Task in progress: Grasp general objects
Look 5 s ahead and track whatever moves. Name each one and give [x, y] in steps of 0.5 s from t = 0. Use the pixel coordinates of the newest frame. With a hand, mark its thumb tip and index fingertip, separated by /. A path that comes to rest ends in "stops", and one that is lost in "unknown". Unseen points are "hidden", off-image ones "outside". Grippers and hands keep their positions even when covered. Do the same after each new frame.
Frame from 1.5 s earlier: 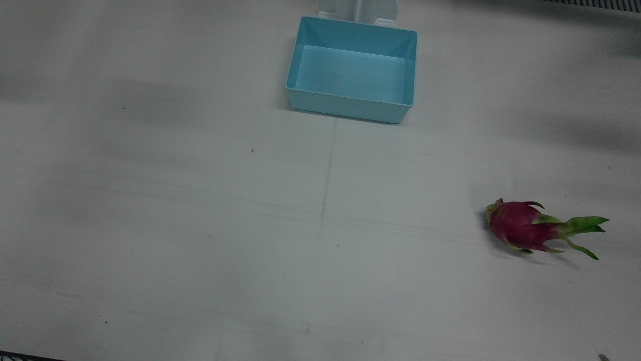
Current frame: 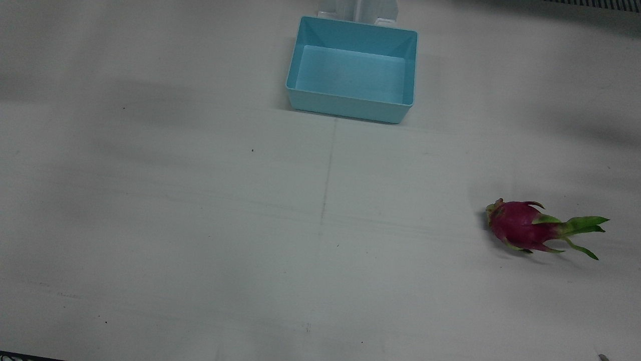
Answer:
white five-fingered robot hand: outside [556, 131]/[542, 218] [557, 136]/[545, 221] [559, 145]/[551, 226] [561, 153]/[556, 231] [547, 156]/[540, 230] [517, 153]/[503, 222] [512, 156]/[499, 228] [506, 160]/[495, 234] [500, 163]/[492, 240] [498, 165]/[491, 241]

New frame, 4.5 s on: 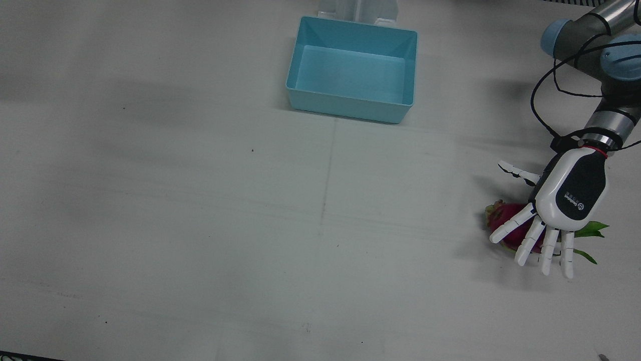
white five-fingered robot hand: [500, 163]/[492, 240] [498, 165]/[491, 241] [496, 167]/[490, 243] [493, 169]/[487, 244] [489, 170]/[482, 246] [484, 172]/[477, 247] [483, 175]/[474, 246] [488, 176]/[479, 245] [495, 176]/[486, 243] [498, 179]/[487, 243] [497, 182]/[486, 245]

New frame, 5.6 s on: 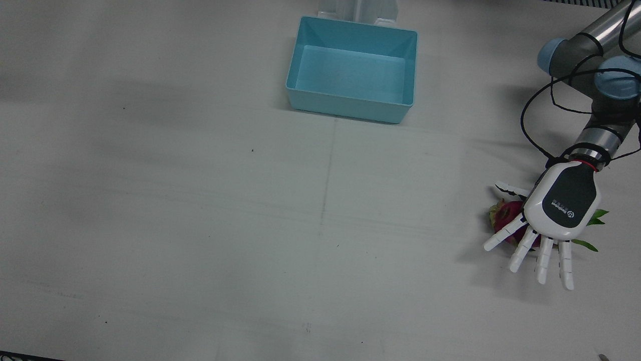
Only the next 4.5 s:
pink dragon fruit: [538, 224] [541, 217] [545, 211] [550, 207] [554, 188] [534, 134] [502, 68] [460, 61] [415, 64] [370, 67]
white five-fingered robot hand: [497, 185]/[486, 248] [499, 195]/[500, 239] [502, 206]/[513, 230] [512, 208]/[520, 226] [520, 188]/[527, 207] [499, 128]/[504, 149] [466, 53]/[467, 79] [418, 34]/[414, 56] [369, 25]/[357, 41] [319, 16]/[301, 26]

